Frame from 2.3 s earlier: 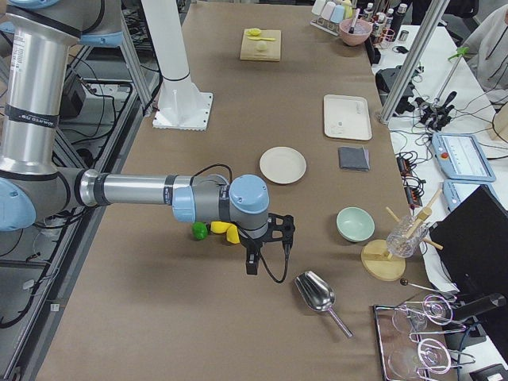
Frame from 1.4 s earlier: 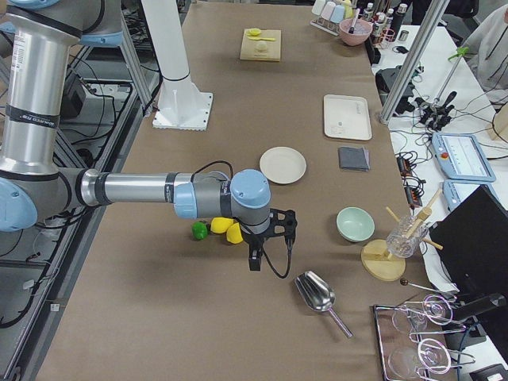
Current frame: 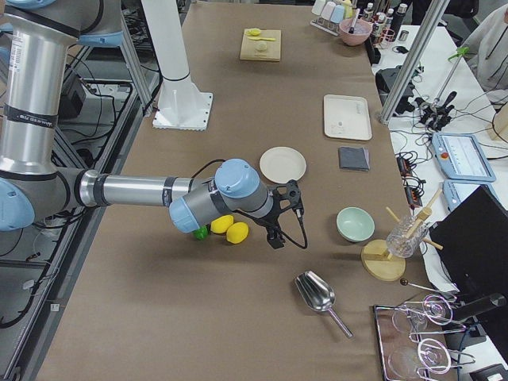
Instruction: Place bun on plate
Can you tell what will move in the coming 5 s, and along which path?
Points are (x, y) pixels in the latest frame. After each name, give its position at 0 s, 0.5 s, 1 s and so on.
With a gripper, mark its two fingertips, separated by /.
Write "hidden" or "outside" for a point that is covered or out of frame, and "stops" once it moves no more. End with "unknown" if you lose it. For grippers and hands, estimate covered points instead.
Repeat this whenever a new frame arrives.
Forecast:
round cream plate: (283, 165) (283, 165) (283, 165) (283, 165) (281, 163) (278, 158) (274, 153) (273, 138) (274, 112) (271, 109) (268, 107)
robot's left gripper: outside outside outside/(293, 5) stops
robot's right gripper: (277, 213)/(282, 241) (284, 192)/(285, 217) (283, 176)/(283, 197) (274, 165)/(273, 183) (272, 173)/(270, 186) (271, 178)/(270, 187) (271, 177)/(271, 178) (274, 154)/(274, 155) (270, 126)/(270, 127) (265, 113)/(265, 114) (271, 109)/(269, 117)

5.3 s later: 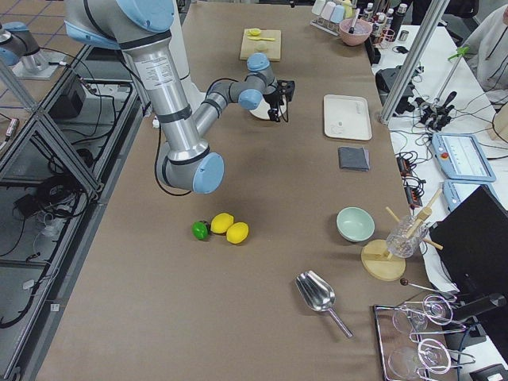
pale bun: (261, 46) (261, 46) (261, 46) (261, 46) (261, 46) (263, 48) (268, 56) (267, 74) (266, 92) (266, 106) (266, 106)
robot's left gripper: (294, 7)/(291, 12) (281, 26)/(280, 30) (270, 41)/(269, 47) (264, 47)/(262, 53) (262, 51)/(261, 54) (262, 50)/(261, 51) (271, 61)/(270, 61) (272, 88)/(272, 88) (267, 105)/(268, 106) (267, 105)/(267, 109) (272, 96)/(273, 101)
robot's right gripper: (282, 107)/(278, 122) (300, 118)/(299, 135) (302, 148)/(305, 168) (292, 172)/(296, 195) (291, 175)/(295, 198) (290, 176)/(294, 199) (284, 186)/(288, 210) (275, 200)/(279, 224) (274, 201)/(278, 226) (274, 203)/(278, 227) (271, 208)/(273, 233)

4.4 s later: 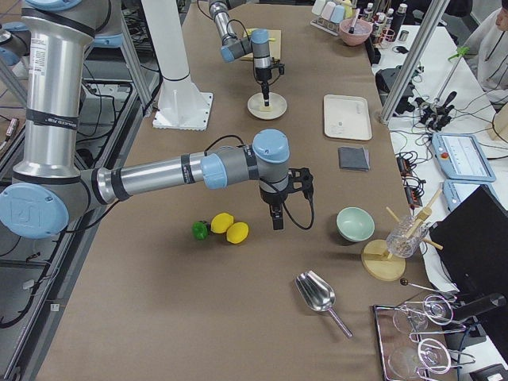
robot's left gripper: (267, 106)/(267, 109) (269, 101)/(269, 106) (286, 65)/(286, 72) (302, 15)/(299, 24) outside outside outside stops
robot's right gripper: (274, 203)/(278, 227) (273, 205)/(276, 230) (265, 218)/(268, 244) (256, 229)/(260, 255) stops

